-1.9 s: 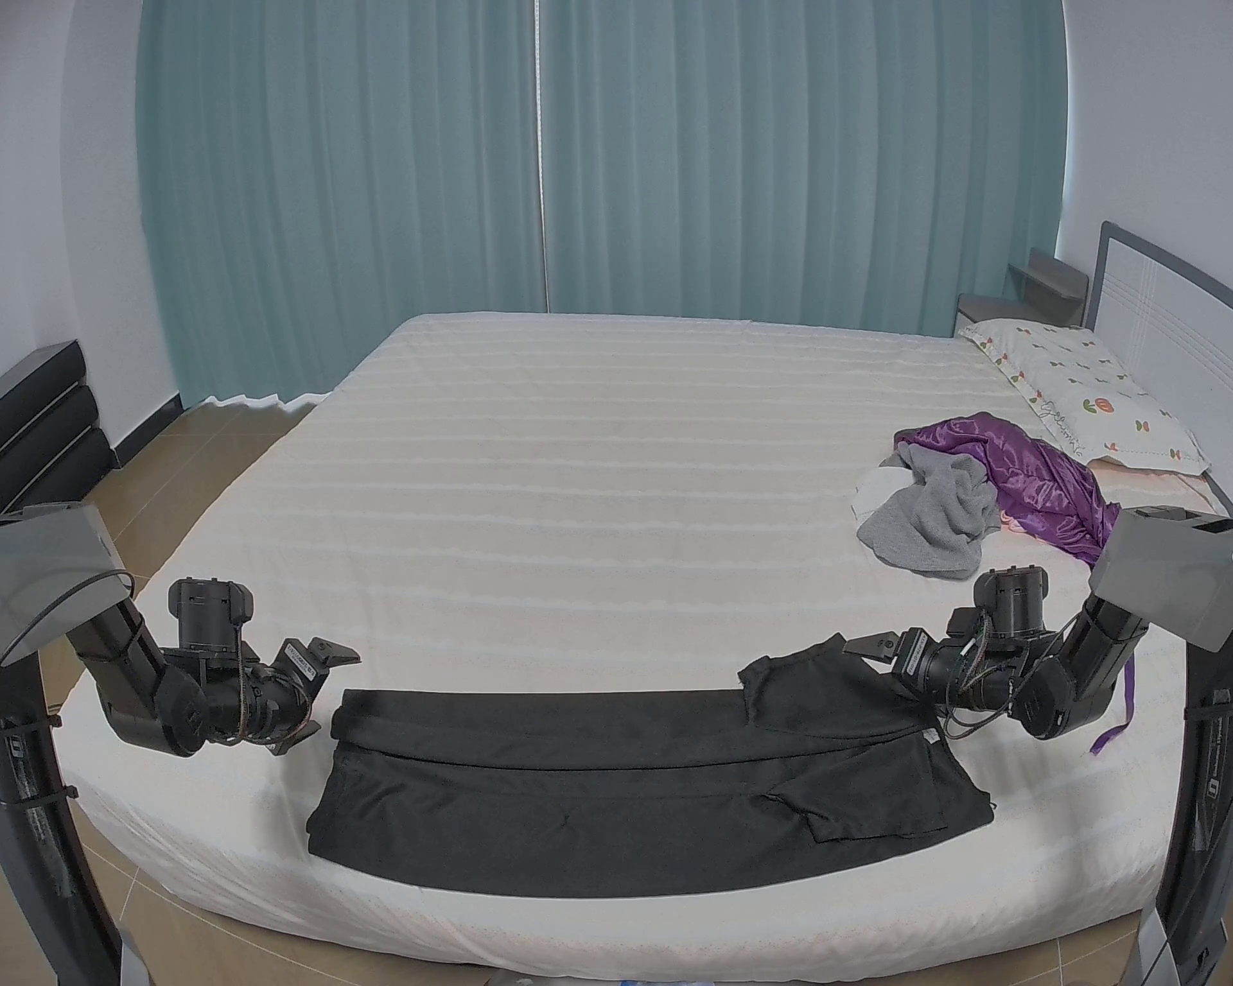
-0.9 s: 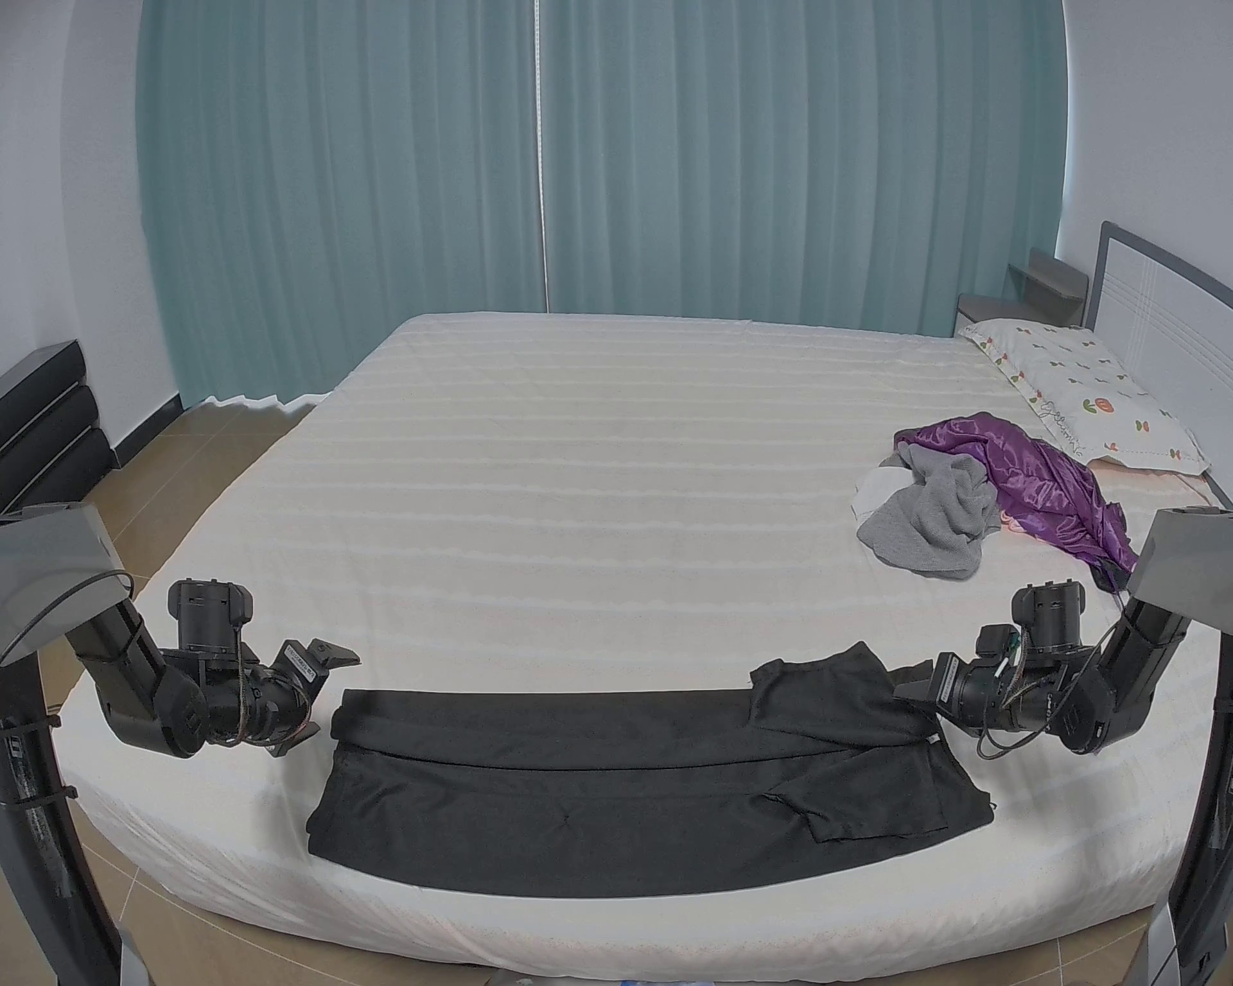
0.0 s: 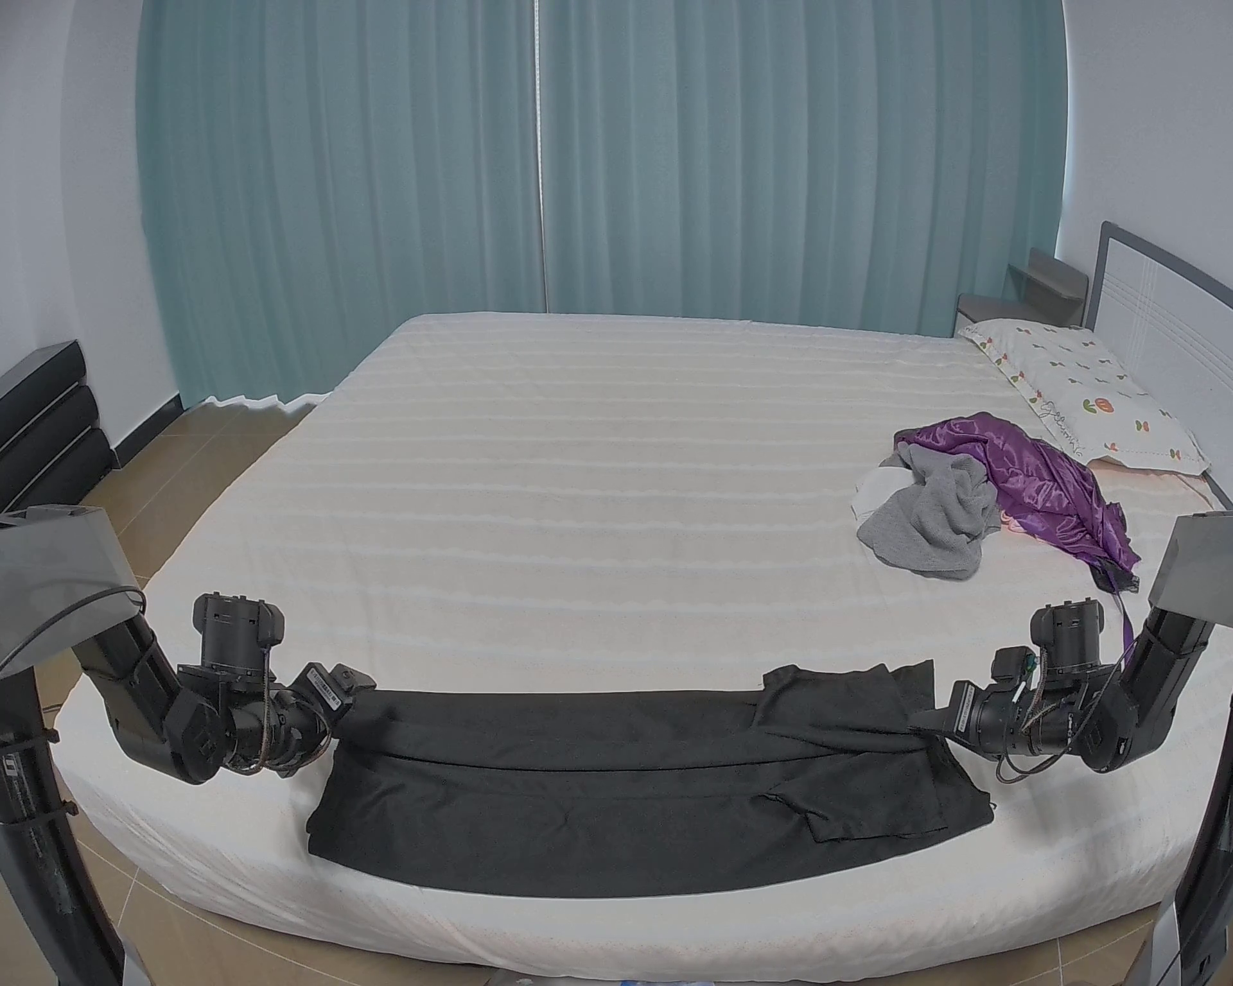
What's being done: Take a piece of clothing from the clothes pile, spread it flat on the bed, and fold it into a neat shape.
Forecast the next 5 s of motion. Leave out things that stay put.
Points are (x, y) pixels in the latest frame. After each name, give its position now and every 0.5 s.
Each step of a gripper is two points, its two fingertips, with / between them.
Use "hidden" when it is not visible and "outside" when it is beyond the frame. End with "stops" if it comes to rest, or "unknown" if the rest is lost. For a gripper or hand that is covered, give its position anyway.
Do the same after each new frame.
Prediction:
black short-sleeved garment: (651, 784) (651, 784) (651, 784) (651, 784) (650, 777) (650, 769) (647, 751) (645, 738) (647, 747) (651, 766) (653, 782)
robot's left gripper: (319, 742)/(371, 683) (343, 725)/(353, 713) (337, 715)/(340, 712) (339, 712)/(342, 708) (339, 711)/(342, 708) (338, 676)/(341, 673) (337, 613)/(340, 610) (347, 606)/(350, 602) (346, 633)/(349, 630) (333, 705)/(336, 703) (321, 750)/(350, 729)
robot's right gripper: (912, 722)/(916, 724) (894, 698)/(945, 736) (893, 697)/(947, 746) (880, 694)/(933, 749) (902, 722)/(908, 728) (907, 677)/(910, 681) (906, 599)/(908, 602) (895, 572)/(897, 575) (898, 617)/(901, 620) (915, 696)/(918, 698) (908, 733)/(924, 744)

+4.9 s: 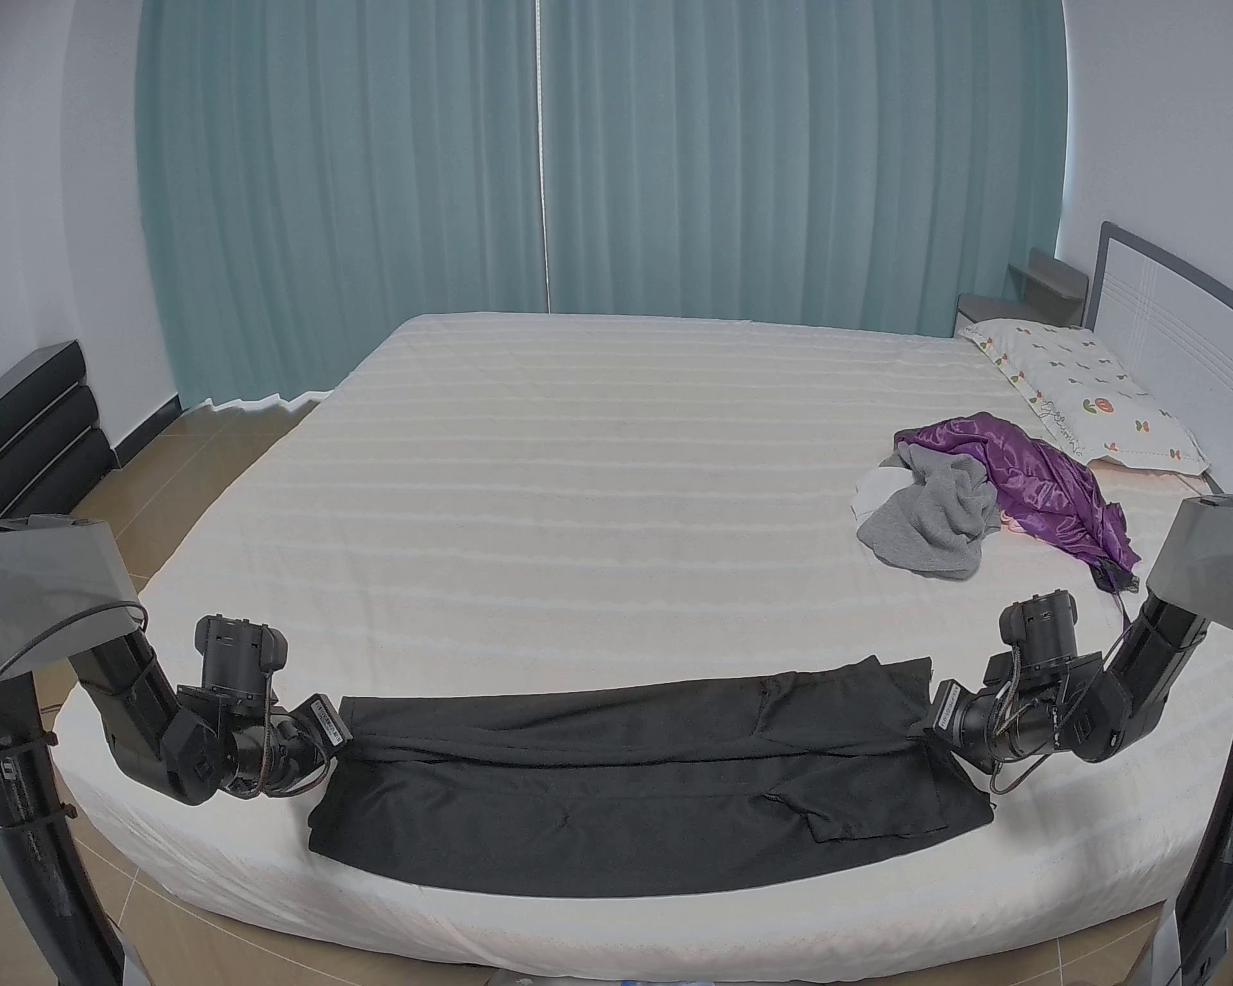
robot's left gripper: (331, 744)/(341, 737) (306, 715)/(364, 660) (377, 693)/(429, 626) (393, 726)/(448, 661) (391, 750)/(449, 688) (387, 755)/(446, 694) (370, 776)/(438, 723) (345, 739)/(408, 680) (339, 753)/(406, 700) (327, 741)/(394, 686) (334, 724)/(392, 663)
robot's right gripper: (914, 732)/(918, 735) (899, 666)/(951, 713) (892, 651)/(936, 710) (891, 672)/(934, 732) (886, 682)/(930, 740) stops

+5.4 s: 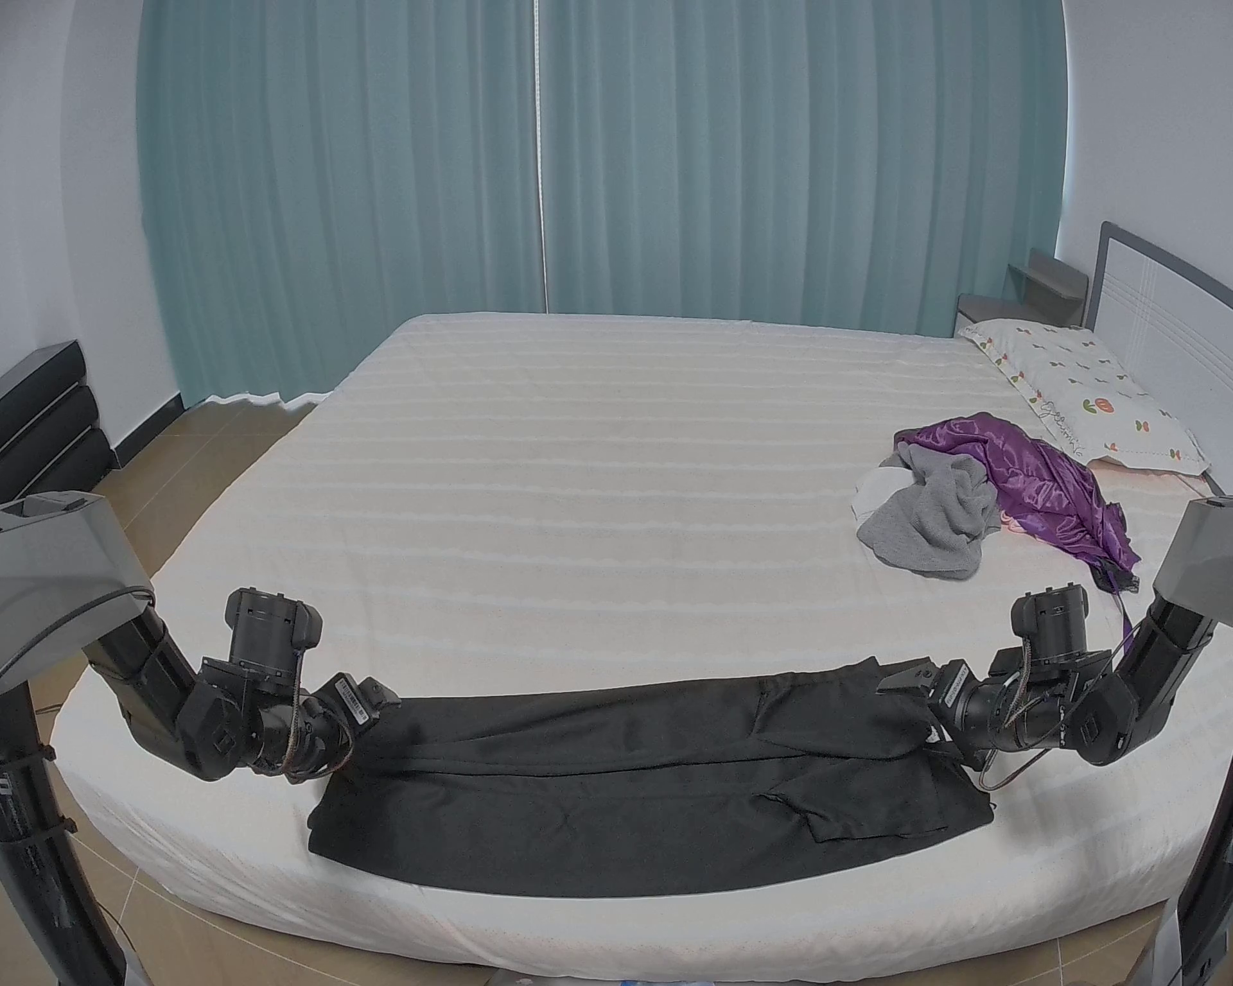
robot's left gripper: (330, 751)/(394, 699) (316, 760)/(387, 715) (365, 725)/(422, 664) (347, 755)/(413, 706) (319, 690)/(379, 634) (326, 706)/(388, 661) (352, 702)/(367, 691) (346, 684)/(349, 681) stops
robot's right gripper: (882, 690)/(927, 747) (882, 691)/(926, 748) (881, 692)/(926, 749) (880, 693)/(925, 750) (881, 693)/(925, 749) (881, 691)/(926, 748) (882, 682)/(926, 739) (896, 641)/(939, 696) (899, 637)/(945, 685) (907, 663)/(919, 675) (922, 659)/(925, 662)

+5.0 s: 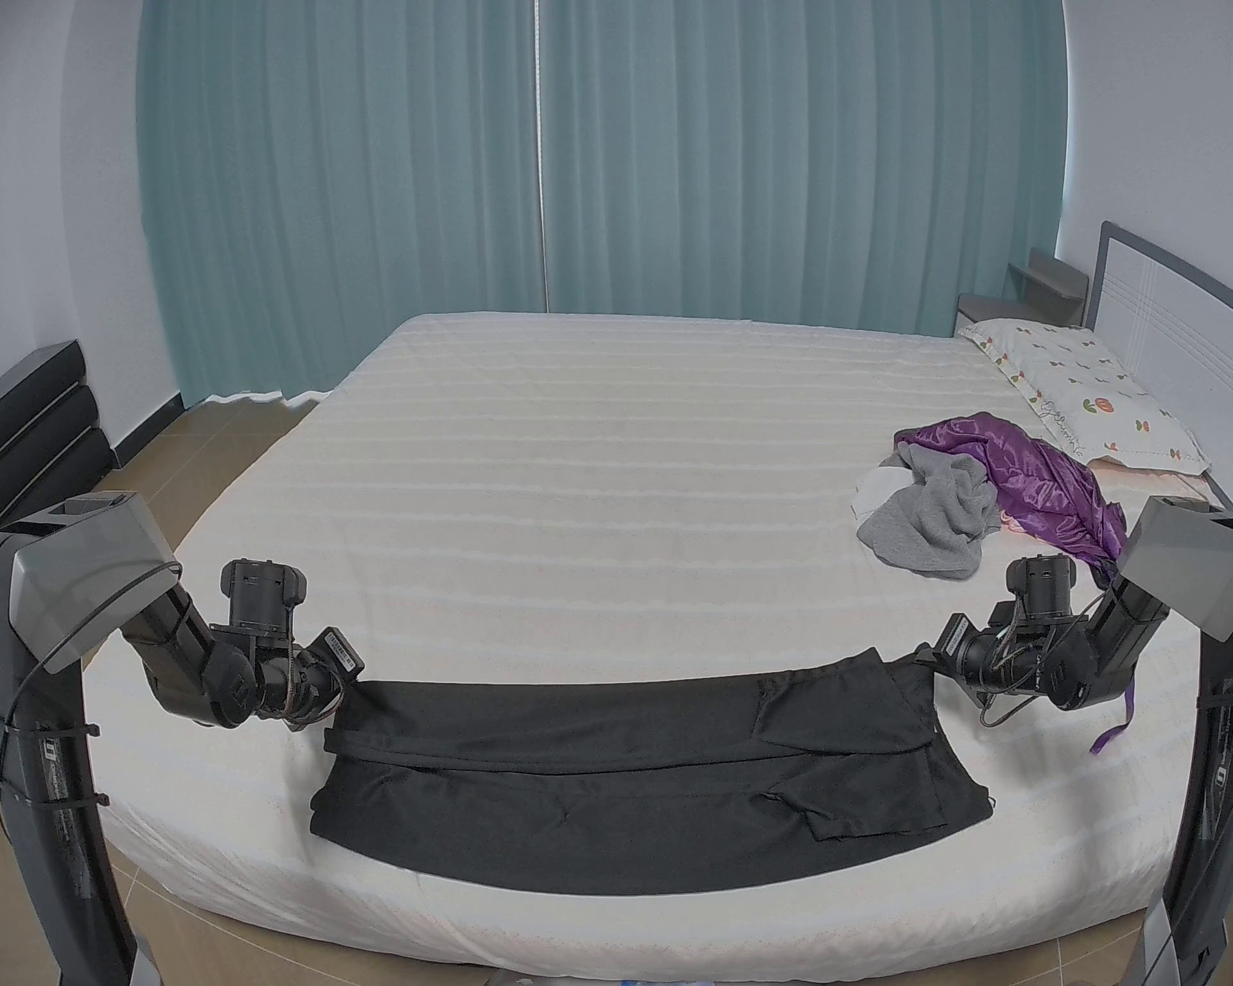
robot's left gripper: (347, 677)/(350, 674) (332, 699)/(382, 643) (353, 671)/(356, 667) (345, 664)/(351, 657) (312, 704)/(358, 644) (323, 734)/(367, 685) (339, 707)/(342, 704) (338, 697)/(341, 694) (337, 695)/(340, 691) (335, 670)/(337, 666) (332, 606)/(335, 602)
robot's right gripper: (922, 659)/(925, 662) (903, 638)/(944, 689) (903, 637)/(944, 689) (903, 639)/(944, 692) (911, 641)/(951, 697) (910, 641)/(950, 699) (890, 664)/(939, 719) (880, 688)/(932, 741) (900, 720)/(903, 723) (910, 679)/(912, 682) (903, 605)/(905, 609)

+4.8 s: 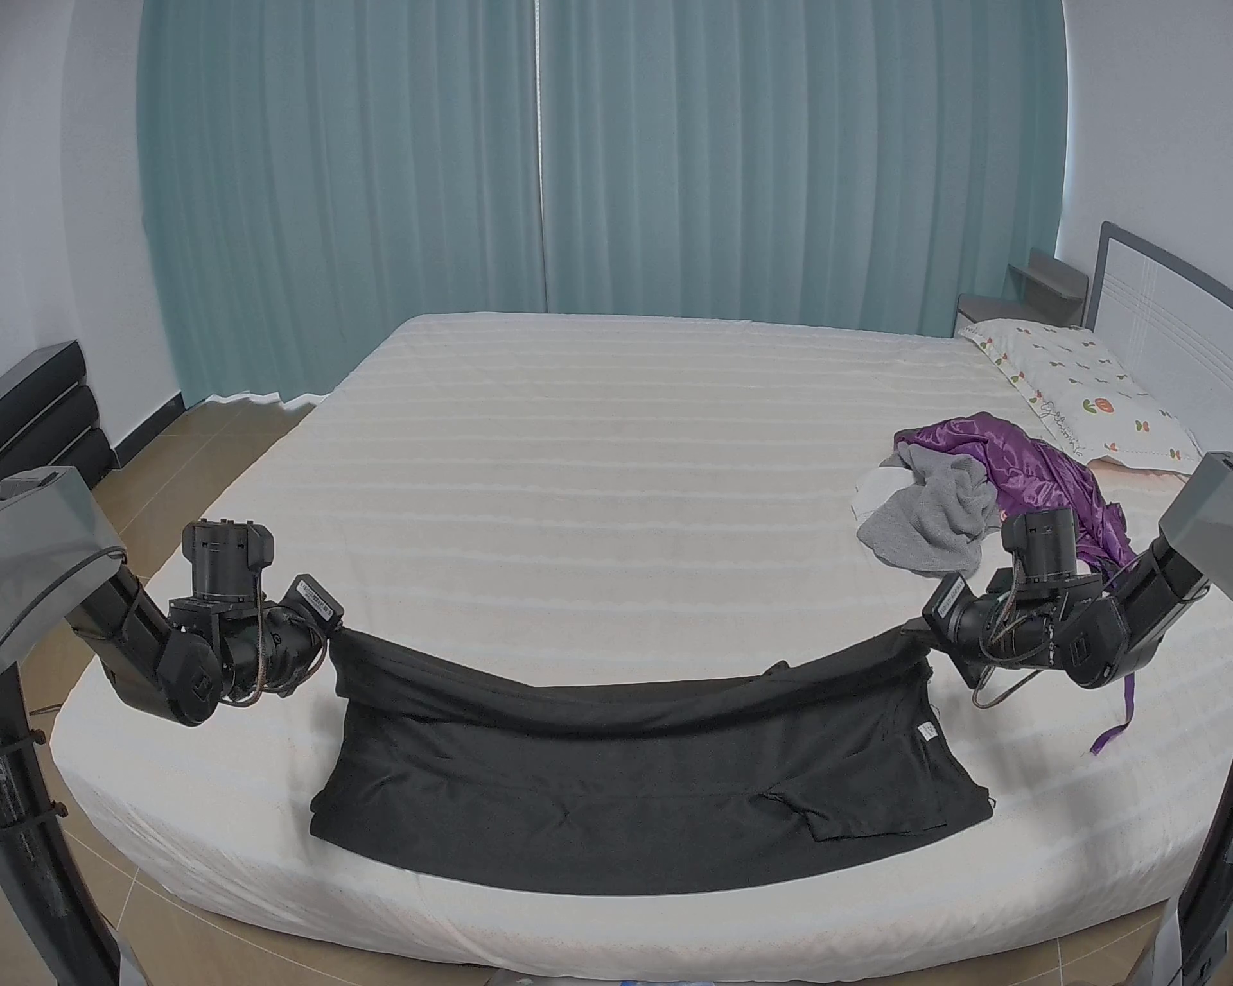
black short-sleeved garment: (647, 766) (645, 746) (644, 734) (644, 729) (644, 727) (644, 729) (644, 736) (642, 738) (641, 731) (646, 755) (649, 771)
robot's left gripper: (334, 624)/(336, 620) (333, 589)/(335, 585) (336, 576)/(339, 572) (337, 567)/(339, 563) (344, 561)/(346, 557) (346, 568)/(349, 564) (354, 557)/(356, 554) (378, 572)/(381, 568) (343, 555)/(345, 551) (338, 599)/(340, 595) (331, 660)/(334, 656)
robot's right gripper: (906, 632)/(909, 635) (897, 578)/(900, 581) (896, 568)/(898, 571) (898, 558)/(900, 561) (892, 558)/(894, 561) (891, 569)/(893, 572) (888, 575)/(890, 578) (886, 582)/(888, 585) (891, 577)/(893, 580) (909, 632)/(911, 635) (920, 692)/(923, 695)

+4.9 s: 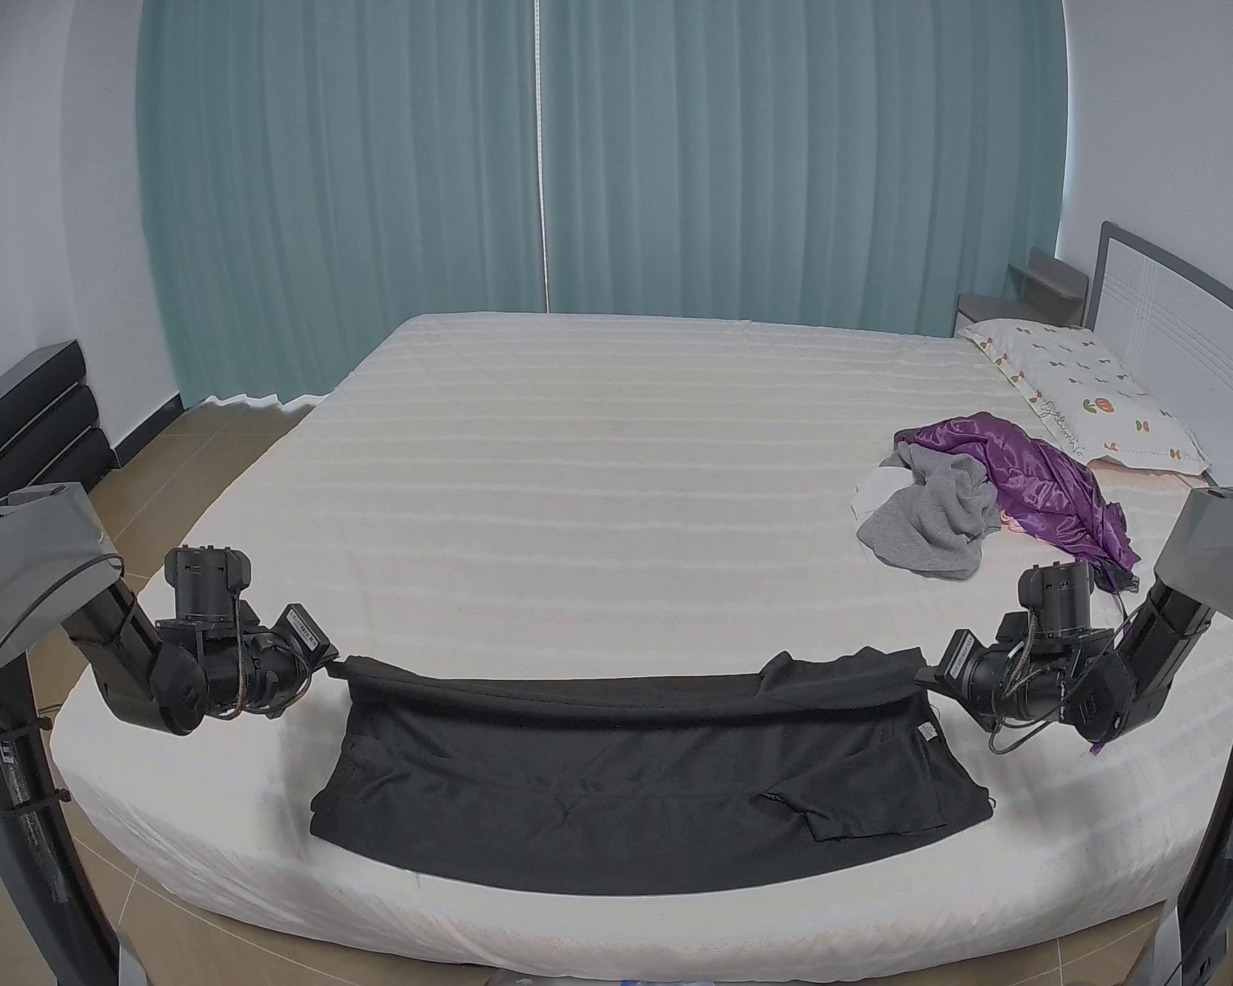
robot's left gripper: (332, 654)/(334, 650) (334, 689)/(336, 686) (333, 705)/(336, 702) (332, 725)/(342, 713) (306, 716)/(351, 657) (326, 723)/(381, 688) (338, 750)/(399, 727) (365, 742)/(374, 739) stops
robot's right gripper: (920, 678)/(923, 681) (917, 719)/(920, 721) (923, 731)/(926, 733) (913, 750)/(933, 764) (907, 699)/(949, 748) (910, 714)/(950, 762) (907, 722)/(946, 770) (907, 726)/(946, 774) (919, 718)/(955, 769) (929, 697)/(956, 756) (927, 697)/(953, 756)

